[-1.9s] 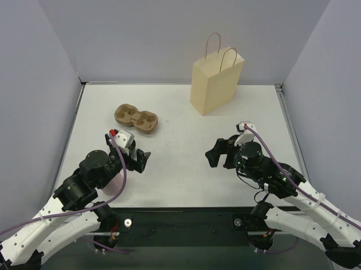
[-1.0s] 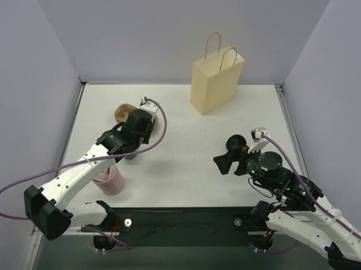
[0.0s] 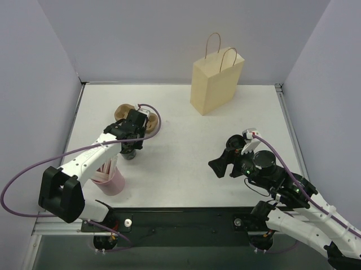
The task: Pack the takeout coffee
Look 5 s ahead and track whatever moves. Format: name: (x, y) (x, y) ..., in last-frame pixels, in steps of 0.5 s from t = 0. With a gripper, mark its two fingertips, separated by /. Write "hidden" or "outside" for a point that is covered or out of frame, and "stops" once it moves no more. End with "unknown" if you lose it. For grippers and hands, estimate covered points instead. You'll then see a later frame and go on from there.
dark translucent coffee cup: (128, 149) (128, 149) (128, 149) (128, 149) (130, 149) (134, 149) (144, 153) (153, 156) (153, 156) (151, 159) (150, 163)
dark translucent coffee cup: (129, 151) (129, 151) (129, 151) (129, 151) (131, 151) (134, 151) (146, 155) (156, 158) (155, 158) (154, 161) (152, 166)
robot's left gripper: (132, 144)/(138, 145) (133, 145)/(137, 146) (134, 145)/(136, 145) (133, 145)/(136, 146) (134, 145)/(136, 146) (137, 146)/(137, 146) (148, 154)/(148, 154) (152, 154)/(152, 154) stops
robot's right gripper: (209, 163)/(225, 159) (209, 163)/(225, 159) (208, 164)/(224, 160) (207, 163)/(223, 159) (207, 163)/(223, 160) (204, 161)/(219, 158) (181, 151)/(192, 152) (159, 146)/(163, 149) (154, 149)/(156, 150) (154, 150)/(155, 151) (156, 155)/(159, 156)

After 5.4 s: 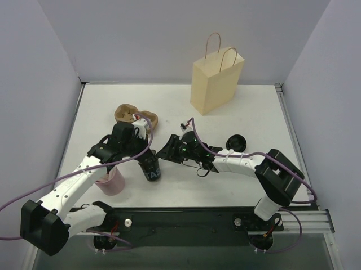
dark translucent coffee cup: (149, 166) (152, 167) (154, 169) (152, 169) (149, 159) (153, 151) (165, 148) (182, 149) (189, 155) hidden (181, 144)
dark translucent coffee cup: (151, 169) (153, 172) (156, 176) (153, 176) (148, 169) stops
robot's left gripper: (152, 155)/(152, 155) (156, 158)/(156, 158) (157, 162)/(157, 162) (154, 163)/(154, 163) (149, 154)/(149, 154) (148, 139)/(148, 139) (163, 137)/(163, 137) (179, 137)/(179, 137) (186, 145)/(186, 145) (177, 144)/(185, 148) (169, 137)/(180, 141)
robot's right gripper: (157, 156)/(161, 157) (167, 157)/(173, 158) (170, 185)/(177, 184) (161, 185)/(169, 184) (158, 172)/(165, 172) (162, 166)/(169, 166) (194, 158)/(202, 159) (213, 160)/(221, 161) (215, 165)/(224, 167) (210, 171)/(218, 172) (207, 171)/(215, 172)

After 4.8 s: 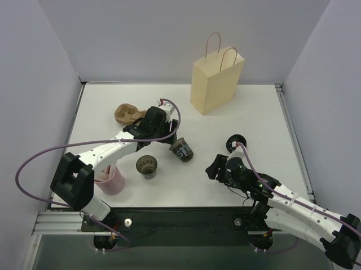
dark translucent coffee cup: (182, 150) (181, 135) (169, 113) hidden hidden (163, 113) (177, 117) (192, 137) (197, 147) stops
robot's left gripper: (164, 136)/(177, 139) (177, 146)/(180, 148) (180, 130)/(183, 132) (162, 105)/(175, 109) (165, 105)/(177, 111) (167, 105)/(172, 108) (172, 108)/(172, 108) (188, 124)/(188, 124) (187, 138)/(194, 140) (157, 125)/(169, 128) (142, 161)/(155, 165)
robot's right gripper: (207, 171)/(216, 172) (207, 169)/(215, 170) (209, 167)/(218, 167) (209, 166)/(218, 166) (210, 163)/(219, 163) (211, 161)/(220, 160) (214, 159)/(224, 159) (221, 162)/(230, 162) (222, 164)/(231, 164) stops

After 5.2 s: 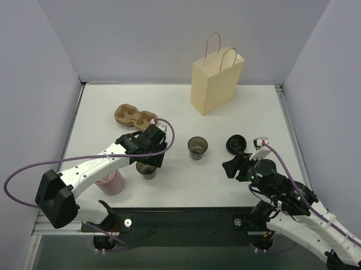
dark translucent coffee cup: (147, 167) (141, 159) (133, 150) (126, 146) stops
black cup lid: (236, 144) (236, 144) (236, 144) (236, 144) (236, 144) (236, 144) (236, 144) (238, 144) (244, 143) (246, 142) (234, 140)
black cup lid: (236, 145) (236, 145) (236, 145) (236, 145) (236, 145) (236, 145) (236, 145) (238, 146) (243, 144) stops
robot's left gripper: (147, 160)/(159, 164) (151, 164)/(156, 166) (136, 146)/(139, 146) (127, 140)/(138, 141) (133, 122)/(151, 123) (151, 136)/(167, 143) (151, 133)/(166, 140) (150, 132)/(165, 140) (151, 133)/(166, 140) (151, 133)/(166, 141) (155, 133)/(168, 139)
robot's right gripper: (223, 164)/(233, 164) (223, 164)/(233, 164) (222, 164)/(231, 164) (222, 165)/(231, 164) (223, 154)/(234, 154) (234, 142)/(245, 144) (227, 136)/(235, 139) (227, 140)/(233, 141) (236, 139)/(238, 140) (241, 137)/(242, 137) (223, 127)/(224, 127)

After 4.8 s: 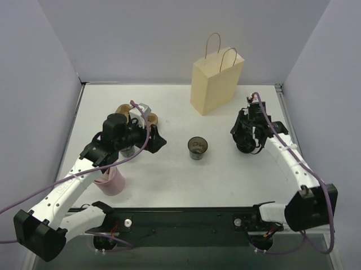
black cup lid: (245, 142) (207, 135) (202, 135) (200, 139) (199, 145) (202, 147) (198, 147) (189, 136) (195, 134) (196, 139) (196, 141)
robot's left gripper: (152, 134)/(166, 141) (170, 127)/(177, 131) (177, 129)/(182, 136) (183, 126)/(187, 141) (192, 130)/(195, 142) (197, 134)/(197, 142) (196, 139)/(196, 141) (180, 132)/(182, 133) (186, 131)/(187, 131) (188, 137)/(189, 137) (188, 138)/(190, 138)
robot's right gripper: (232, 132)/(233, 133) (205, 136)/(205, 136) (205, 135)/(205, 135) (205, 140)/(204, 139) (204, 145)/(203, 145) (204, 148)/(203, 147) (204, 149)/(201, 149) (216, 150)/(226, 152) (224, 152)/(239, 155) (218, 148)/(233, 151) (218, 148)/(232, 151)

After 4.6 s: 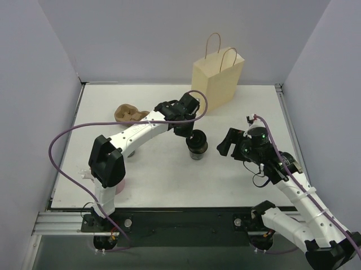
dark translucent coffee cup: (197, 148) (197, 148) (197, 148) (197, 148) (197, 148) (197, 148) (197, 148) (197, 148) (193, 150) (188, 153) (186, 154)
black cup lid: (196, 140) (196, 141) (197, 143) (197, 144) (197, 145) (197, 145) (198, 145) (197, 145) (194, 146) (188, 149) (186, 150)
robot's left gripper: (188, 137)/(189, 137) (188, 138)/(190, 139) (189, 140)/(191, 141) (188, 140)/(192, 141) (183, 138)/(192, 140) (181, 140)/(189, 141) (184, 140)/(191, 141) (181, 139)/(188, 140) (177, 136)/(185, 138) (170, 150)/(179, 151) (171, 147)/(178, 146)
robot's right gripper: (218, 148)/(233, 151) (217, 148)/(232, 151) (211, 144)/(225, 147) (210, 142)/(223, 145) (207, 141)/(219, 144) (202, 140)/(214, 142) (203, 142)/(211, 143) (201, 141)/(208, 142) (196, 143)/(202, 143) (190, 147)/(195, 148) (190, 147)/(194, 148)

